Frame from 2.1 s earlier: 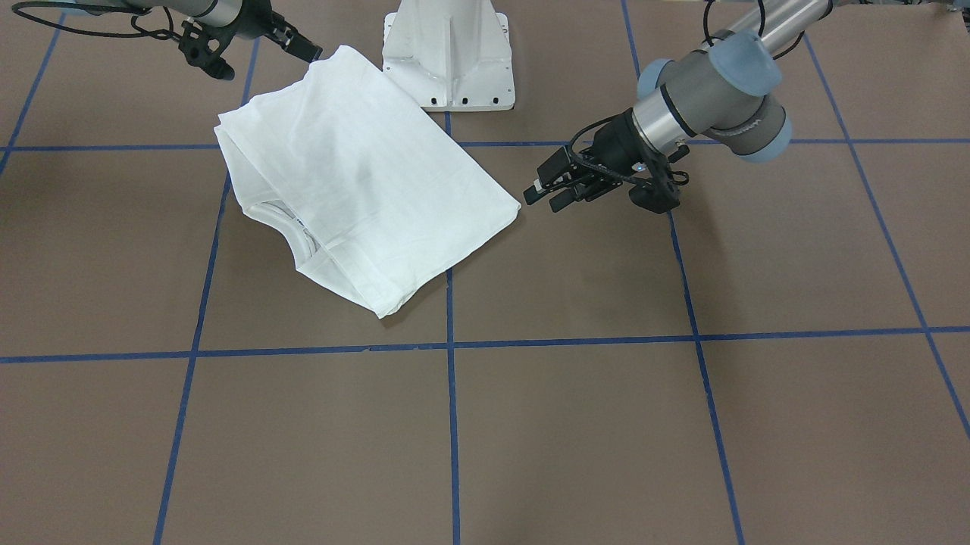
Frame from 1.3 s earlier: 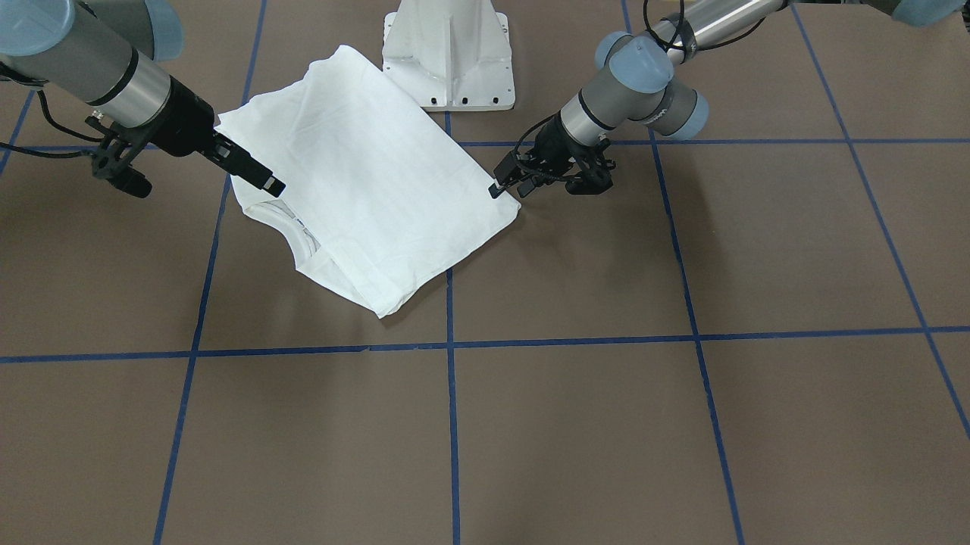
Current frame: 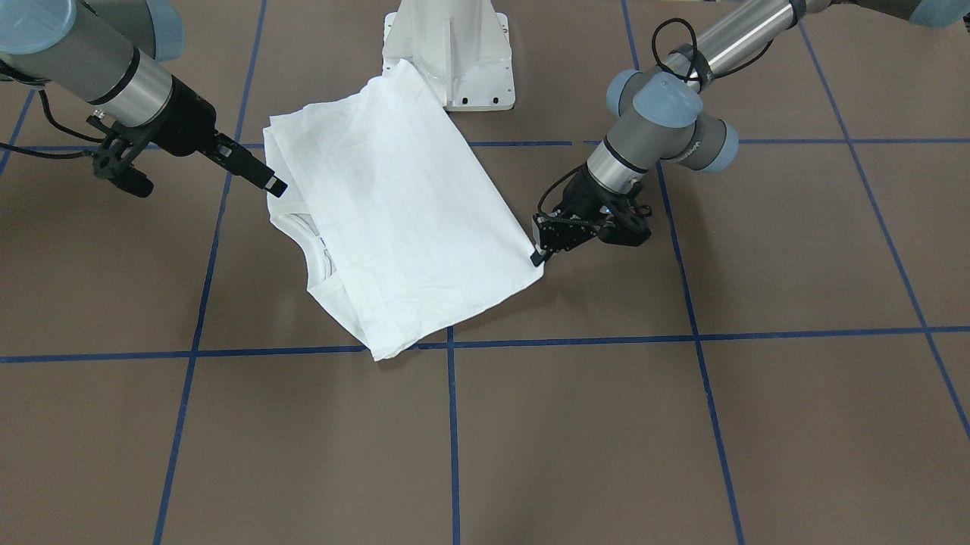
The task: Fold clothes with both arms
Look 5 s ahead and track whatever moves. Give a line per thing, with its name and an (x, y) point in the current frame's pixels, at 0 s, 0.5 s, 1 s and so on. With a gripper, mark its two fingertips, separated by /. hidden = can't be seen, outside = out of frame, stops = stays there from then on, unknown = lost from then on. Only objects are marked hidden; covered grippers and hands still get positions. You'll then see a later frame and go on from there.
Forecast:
white T-shirt: (396, 210) (416, 250) (437, 290) (447, 310) stops
robot's left gripper: (533, 261)/(533, 261) (550, 383)/(549, 383) (556, 426)/(550, 427) (595, 405)/(568, 410) (598, 399)/(569, 404) (598, 396)/(570, 400) stops
robot's right gripper: (284, 191)/(250, 170) (311, 206)/(275, 188) (345, 203)/(310, 187) (390, 190)/(360, 169) (401, 195)/(374, 172) (395, 194)/(369, 169) (393, 186)/(368, 163) (391, 183)/(366, 161) (388, 182)/(366, 161) (388, 180)/(370, 163) (382, 174)/(379, 171)

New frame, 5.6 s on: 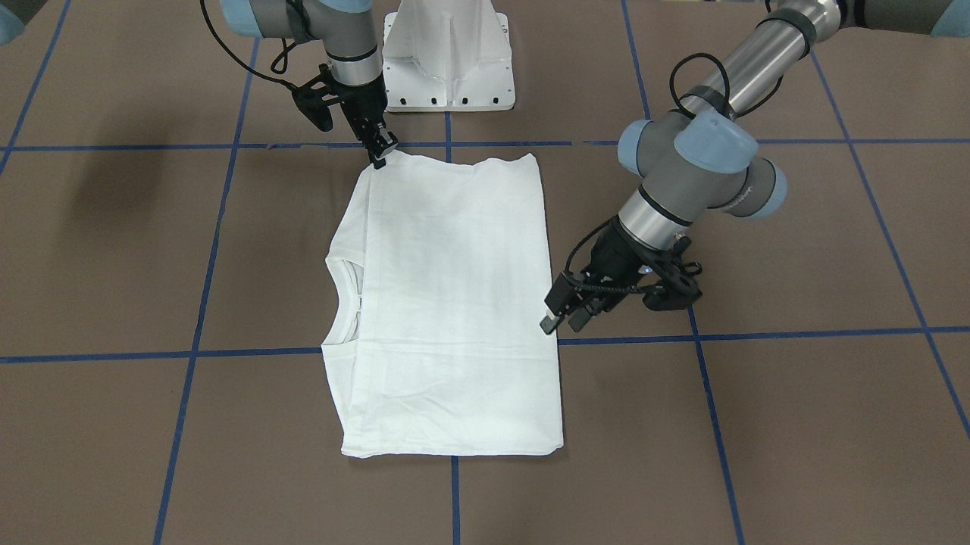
white T-shirt: (447, 307) (445, 304) (442, 301) (441, 299) (441, 297) (441, 296) (440, 267) (440, 230) (441, 264) (451, 285) (459, 302)
robot's left gripper: (576, 335)/(550, 337) (547, 200)/(525, 199) (549, 163)/(528, 164) (534, 155)/(515, 157) (527, 152)/(514, 154) (515, 145)/(514, 145) (510, 96)/(510, 96) (498, 63)/(498, 63) (503, 149)/(502, 149) (554, 239)/(553, 239) (581, 345)/(578, 345)
robot's right gripper: (379, 166)/(377, 165) (373, 161)/(371, 159) (370, 157)/(368, 155) (369, 157)/(367, 155) (369, 156)/(367, 154) (369, 154)/(367, 152) (358, 134)/(356, 132) (350, 106)/(348, 105) (352, 191)/(350, 189) (385, 285)/(382, 283) (395, 378)/(386, 369)

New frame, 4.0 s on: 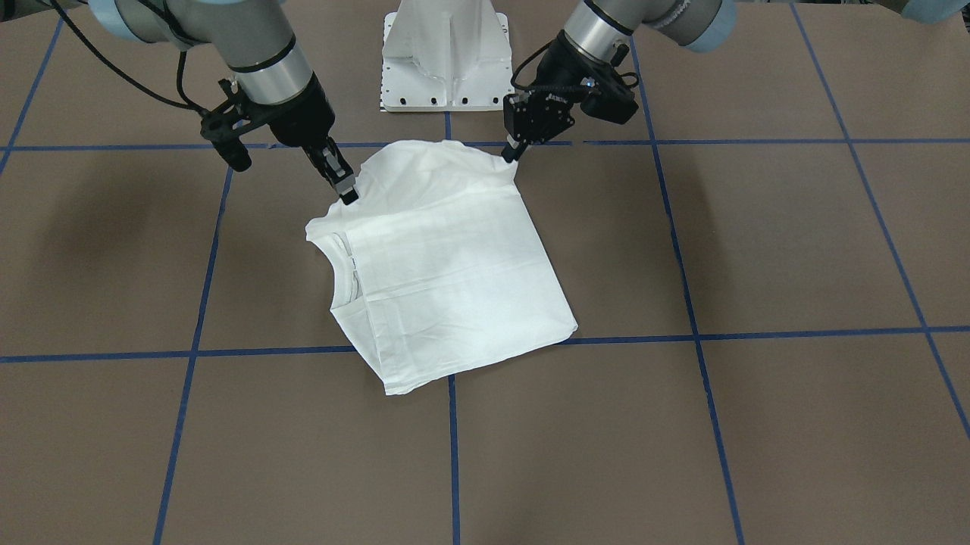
white T-shirt: (441, 266) (452, 286) (458, 303) (456, 312) stops
robot's left gripper: (506, 158)/(506, 157) (556, 244)/(555, 244) (586, 350)/(581, 351) (636, 369)/(606, 370) (743, 355)/(709, 347) (927, 345)/(885, 330) outside outside outside outside outside
robot's right gripper: (353, 198)/(351, 196) (387, 291)/(385, 289) (393, 384)/(382, 373) (319, 450)/(275, 414) (154, 450)/(102, 425) outside outside outside outside outside outside

